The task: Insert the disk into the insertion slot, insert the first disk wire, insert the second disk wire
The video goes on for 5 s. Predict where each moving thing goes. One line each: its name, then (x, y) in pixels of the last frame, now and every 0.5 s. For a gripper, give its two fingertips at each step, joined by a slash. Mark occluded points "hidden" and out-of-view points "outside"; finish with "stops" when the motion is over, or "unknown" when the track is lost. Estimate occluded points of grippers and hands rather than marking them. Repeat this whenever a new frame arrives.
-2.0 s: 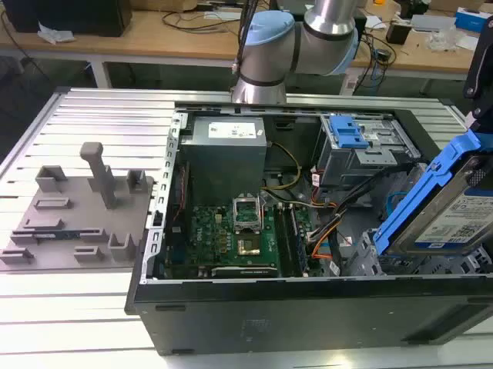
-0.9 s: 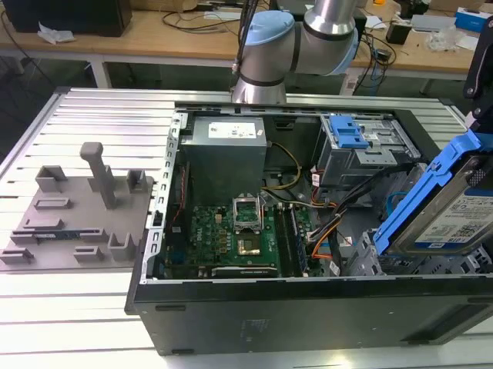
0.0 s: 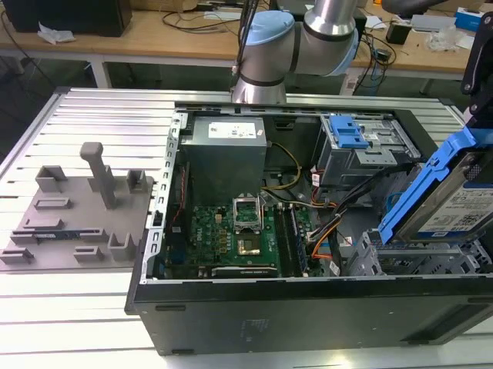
hard disk in blue caddy: (465, 192) (466, 194) (466, 194) (465, 193) (464, 192) (464, 191) (461, 190) (457, 188) (454, 187) stops
gripper: (462, 154)/(479, 177) (461, 156)/(477, 179) (461, 156)/(477, 180) (461, 157)/(477, 180) (461, 157)/(478, 180) (458, 154)/(474, 177) (454, 150)/(469, 172) (450, 149)/(464, 170) (446, 149)/(460, 170) (446, 151)/(460, 172) (446, 153)/(460, 174)

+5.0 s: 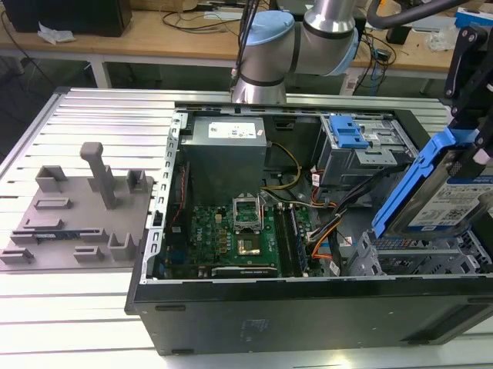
hard disk in blue caddy: (453, 188) (452, 190) (451, 191) (451, 191) (450, 194) (448, 196) (447, 199) (445, 204) (442, 208) (435, 218) (410, 245)
gripper: (446, 153)/(460, 174) (444, 155)/(458, 176) (444, 156)/(458, 177) (444, 157)/(457, 177) (443, 159)/(457, 180) (443, 161)/(456, 182) (441, 165)/(454, 185) (439, 168)/(452, 189) (436, 174)/(448, 194) (428, 185)/(440, 206) (423, 194)/(434, 215)

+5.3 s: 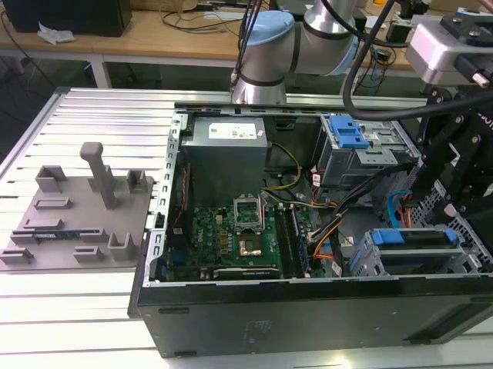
gripper: (421, 193)/(434, 219) (420, 190)/(436, 221) (420, 190)/(436, 221) (420, 190)/(437, 221) (420, 190)/(437, 221) (418, 190)/(436, 219) (425, 203)/(448, 229) (423, 208)/(443, 234) (424, 208)/(446, 231) (408, 187)/(427, 204) (402, 173)/(418, 187)

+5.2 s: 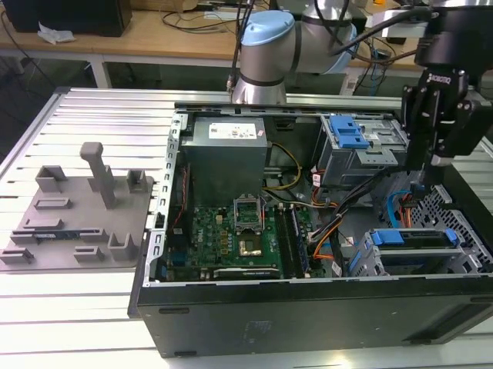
gripper: (415, 170)/(432, 183) (423, 165)/(441, 177) (421, 166)/(433, 175) (421, 169)/(432, 177) (424, 173)/(436, 181) (421, 177)/(435, 185) (419, 180)/(432, 188) (417, 180)/(429, 188) (417, 181)/(429, 189) stops

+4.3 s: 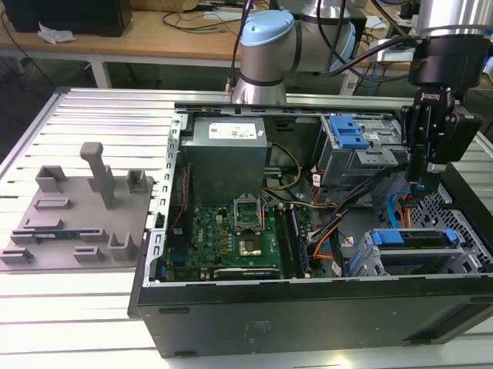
gripper: (417, 182)/(429, 189) (419, 184)/(427, 189) (418, 185)/(427, 190) (418, 185)/(427, 191) (419, 186)/(427, 191) (419, 186)/(427, 191) (422, 188)/(424, 189) (423, 189)/(425, 191) stops

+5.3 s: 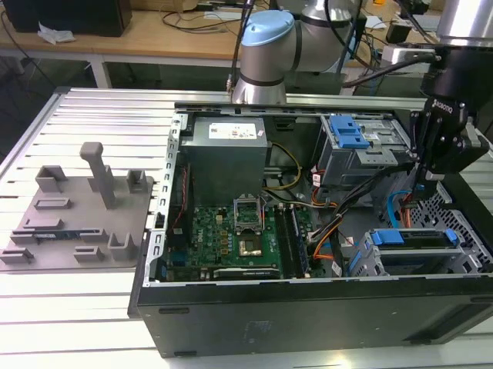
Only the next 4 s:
gripper: (423, 191)/(425, 194) (423, 193)/(425, 196) (427, 197)/(429, 200) (425, 198)/(427, 200) (426, 198)/(429, 201) (428, 199)/(430, 202) (432, 205)/(434, 209) stops

